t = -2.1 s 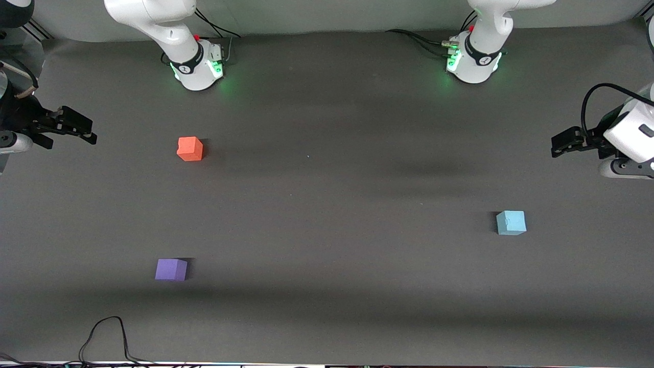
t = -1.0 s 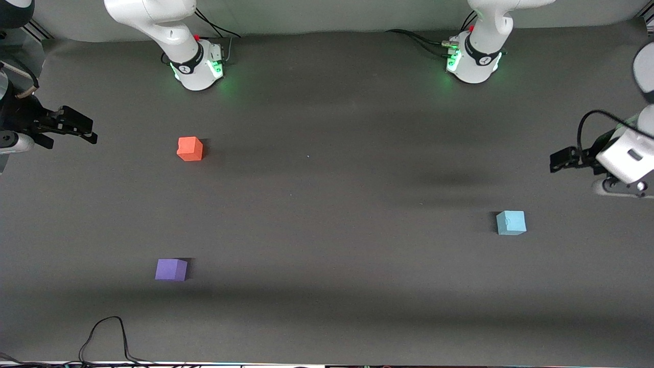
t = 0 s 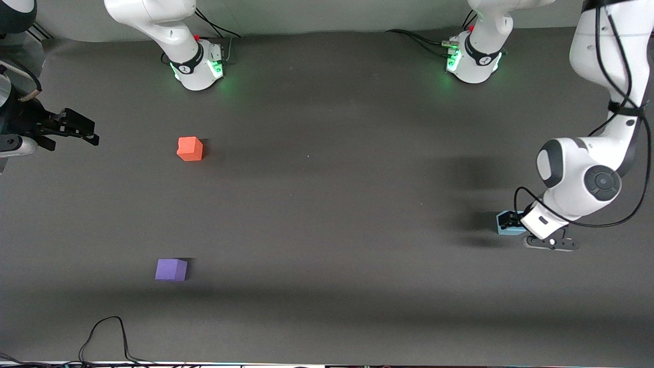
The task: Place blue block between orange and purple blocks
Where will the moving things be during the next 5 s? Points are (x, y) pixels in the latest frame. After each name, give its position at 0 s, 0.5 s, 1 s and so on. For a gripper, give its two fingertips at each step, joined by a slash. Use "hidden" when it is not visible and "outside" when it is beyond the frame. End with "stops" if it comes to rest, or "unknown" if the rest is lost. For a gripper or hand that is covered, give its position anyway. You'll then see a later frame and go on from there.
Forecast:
light blue block: (511, 223) (511, 223) (512, 221) (519, 217) hidden hidden hidden (305, 172) stops
robot's left gripper: (503, 226)/(533, 229) (496, 222)/(524, 224) (501, 223)/(517, 224) (520, 221)/(539, 221) (445, 209)/(465, 205) (330, 185)/(348, 181) (295, 169)/(311, 168) (296, 172)/(312, 172) (297, 180)/(325, 177) (385, 196)/(419, 191) (500, 183)/(534, 182)
robot's right gripper: (56, 146)/(96, 142) (57, 147)/(97, 142) (57, 147)/(97, 142) (57, 148)/(97, 143) (57, 148)/(97, 143) (57, 148)/(97, 143) (58, 148)/(98, 143) (58, 148)/(98, 143) (60, 148)/(100, 143) (83, 147)/(120, 140) (205, 107)/(244, 103)

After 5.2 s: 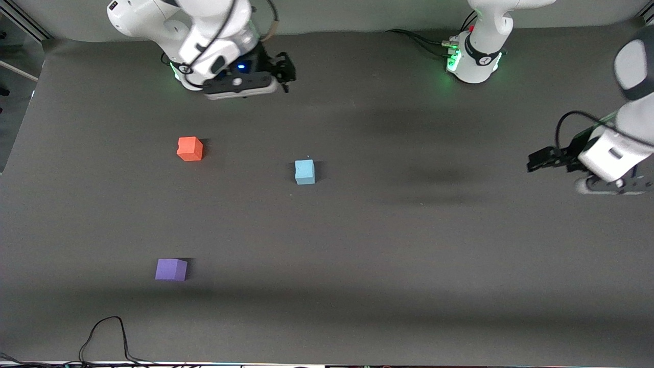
light blue block: (305, 172) (305, 172) (305, 172) (305, 172) (305, 172) (305, 173) (288, 173) (246, 169) (204, 165) (167, 171) (134, 183)
robot's left gripper: (529, 169)/(565, 169) (551, 146)/(592, 147) (559, 141)/(602, 141) stops
robot's right gripper: (245, 95)/(284, 90) (271, 107)/(307, 102) (278, 148)/(307, 143) (288, 167)/(314, 162) (291, 169)/(316, 165) (295, 170)/(312, 168) (293, 170)/(309, 169) (256, 147)/(278, 145) (200, 151)/(223, 151) (121, 168)/(142, 166) (97, 180)/(116, 177)

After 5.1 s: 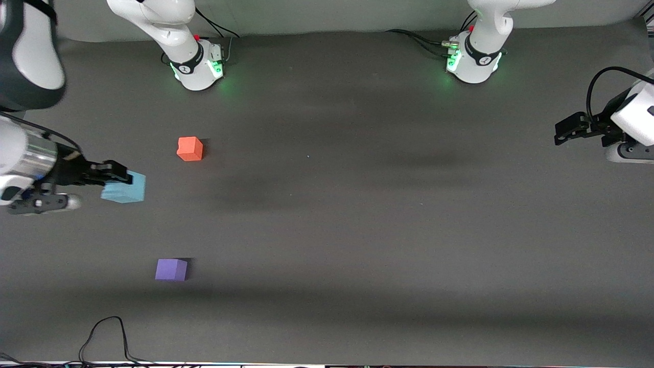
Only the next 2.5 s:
light blue block: (124, 186) (167, 209) (179, 217) (181, 216) stops
robot's right gripper: (111, 183)/(130, 180) (158, 206)/(174, 205) (170, 215)/(184, 214) (172, 211)/(186, 210) (160, 208)/(186, 206) (121, 194)/(153, 190)

